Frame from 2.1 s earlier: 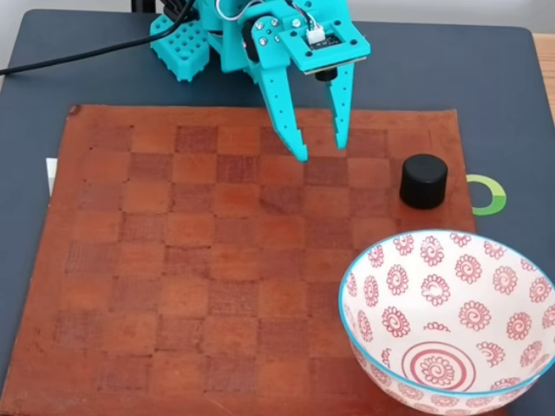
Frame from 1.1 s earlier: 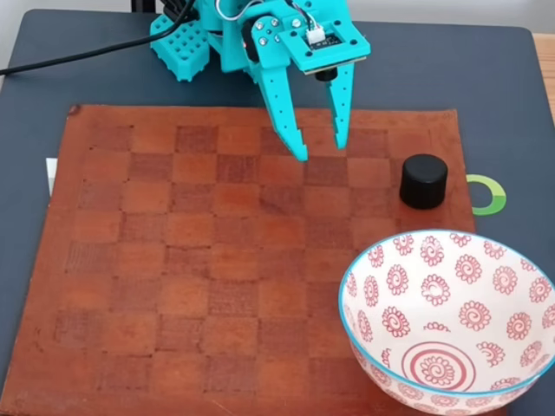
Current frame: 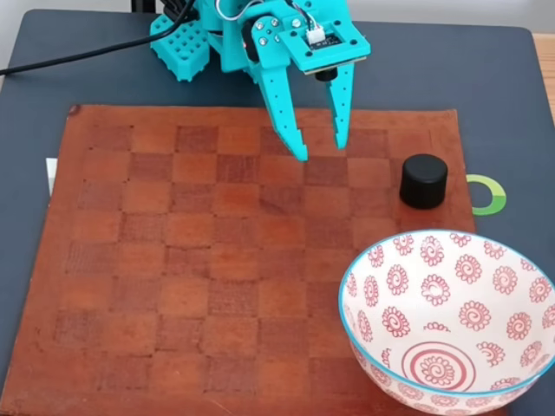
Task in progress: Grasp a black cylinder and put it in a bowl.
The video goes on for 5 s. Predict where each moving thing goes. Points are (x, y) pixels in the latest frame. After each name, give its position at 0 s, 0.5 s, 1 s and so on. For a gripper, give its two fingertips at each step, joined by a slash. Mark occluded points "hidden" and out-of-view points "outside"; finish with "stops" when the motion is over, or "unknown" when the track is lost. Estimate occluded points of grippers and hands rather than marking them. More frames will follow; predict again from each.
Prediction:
turquoise gripper: (303, 159)/(341, 147) (303, 159)/(341, 147) (303, 159)/(341, 147) (304, 159)/(342, 147) (304, 131)/(342, 118) (302, 103)/(340, 91) (318, 100)/(355, 88) (372, 125)/(408, 114) (413, 144)/(457, 130) (400, 161)/(460, 146) (390, 177)/(460, 161)

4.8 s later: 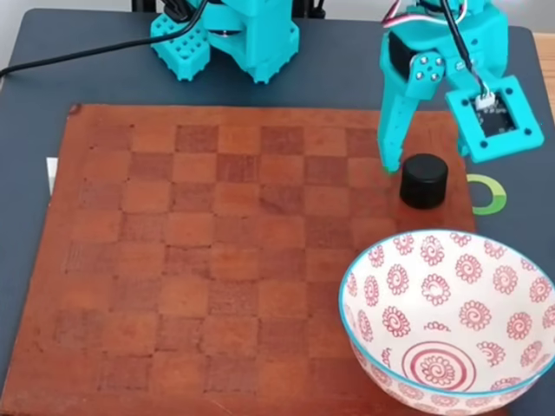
black cylinder: (423, 181) (423, 181) (424, 181) (419, 174) (429, 133) (442, 129) (465, 185) (476, 276) (463, 356) stops
turquoise gripper: (392, 171)/(462, 155) (386, 185)/(456, 171) (400, 185)/(450, 174) (395, 179)/(446, 167) (403, 138)/(456, 126) (415, 135)/(470, 121) (438, 193)/(494, 174) (439, 245)/(501, 222) (429, 261)/(487, 240) (437, 222)/(468, 210) (396, 142)/(422, 135)

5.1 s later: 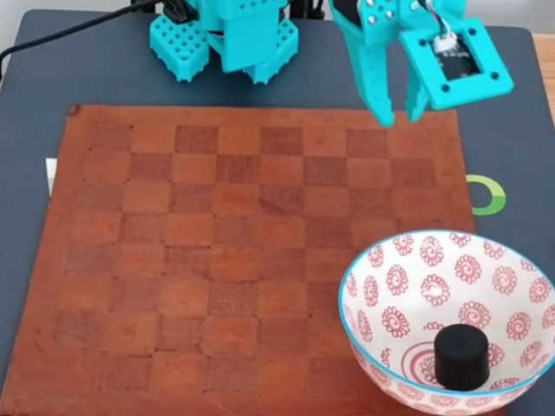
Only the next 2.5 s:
turquoise gripper: (388, 126)/(413, 120) (368, 85)/(394, 80) (370, 84)/(395, 78) (375, 112)/(398, 105) (374, 119)/(396, 110) (378, 128)/(400, 118)

